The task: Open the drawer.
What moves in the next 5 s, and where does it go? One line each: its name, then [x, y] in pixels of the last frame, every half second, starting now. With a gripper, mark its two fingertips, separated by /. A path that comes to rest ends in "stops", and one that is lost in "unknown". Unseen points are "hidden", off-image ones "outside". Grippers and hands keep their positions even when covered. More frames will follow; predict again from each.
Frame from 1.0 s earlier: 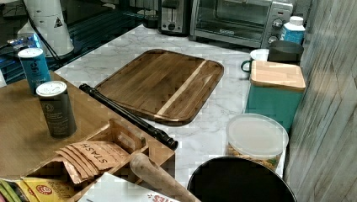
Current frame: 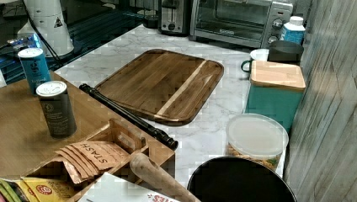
black robot gripper: outside outside [129, 89]/[169, 82] [131, 88]/[170, 81] [133, 86]/[170, 79] [134, 87]/[170, 82] [133, 92]/[170, 88] [123, 101]/[159, 98] [112, 110]/[148, 109] [110, 116]/[146, 115] [114, 119]/[150, 117]

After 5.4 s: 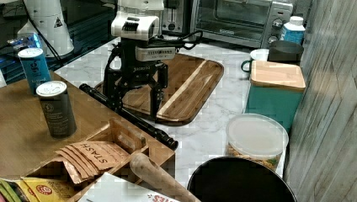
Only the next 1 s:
wooden drawer with black handle: [127, 117] [132, 115] [134, 113]
black robot gripper: [118, 122]/[153, 119] [123, 119]/[156, 112] [126, 118]/[158, 108]

